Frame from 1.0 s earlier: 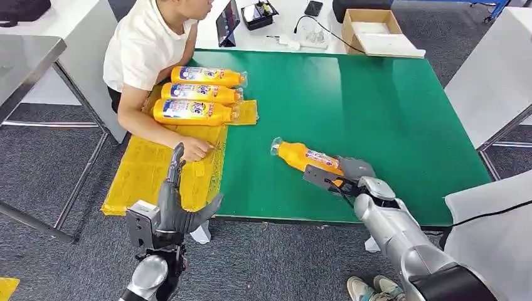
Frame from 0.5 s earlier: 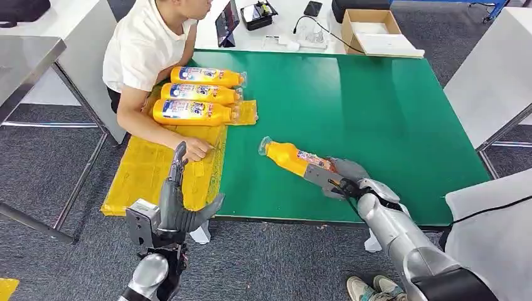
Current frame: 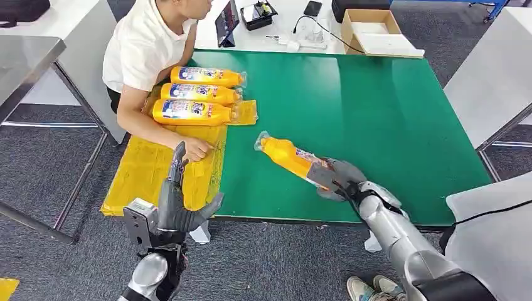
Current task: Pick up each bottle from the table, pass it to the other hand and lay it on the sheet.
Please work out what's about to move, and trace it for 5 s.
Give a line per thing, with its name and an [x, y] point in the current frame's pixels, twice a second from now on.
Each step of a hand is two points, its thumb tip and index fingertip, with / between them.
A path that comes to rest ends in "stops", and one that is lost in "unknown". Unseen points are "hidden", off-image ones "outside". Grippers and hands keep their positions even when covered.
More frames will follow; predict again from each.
orange detergent bottle: [299, 162] [245, 173] [229, 180] [219, 187] [218, 188] [218, 189] [185, 178] [173, 166] [178, 162] [186, 172] [186, 170]
left robot hand: [222, 193]/[183, 142] [236, 211]/[211, 163] [234, 208]/[209, 165] [233, 205]/[214, 154] [233, 204]/[209, 159] [234, 202]/[204, 165] [206, 188]/[167, 161] [190, 183]/[179, 146] [199, 170]/[192, 142] [212, 180]/[208, 154] [220, 181]/[220, 148]
right robot hand: [318, 191]/[320, 159] [265, 211]/[265, 168] [246, 218]/[249, 175] [240, 223]/[242, 180] [237, 222]/[238, 177] [234, 222]/[234, 175] [254, 234]/[265, 175] [288, 229]/[321, 168] [299, 228]/[299, 166] [293, 226]/[288, 169] [289, 231]/[283, 174]
human hand on the left: [207, 145]/[214, 149] [202, 148]/[205, 155] [207, 145]/[212, 150] [209, 144]/[214, 149] [182, 134]/[185, 140] [155, 125]/[157, 131] [158, 125]/[160, 131] [152, 129]/[151, 137] stops
middle human hand: outside outside outside outside outside [131, 98]/[131, 108] [133, 100]/[134, 110] [123, 2]/[125, 10] outside outside outside
human hand on the right: outside outside outside outside outside outside [524, 95]/[509, 105] [432, 90]/[410, 99] [426, 101]/[403, 113] [447, 92]/[426, 101] [510, 58]/[490, 63]

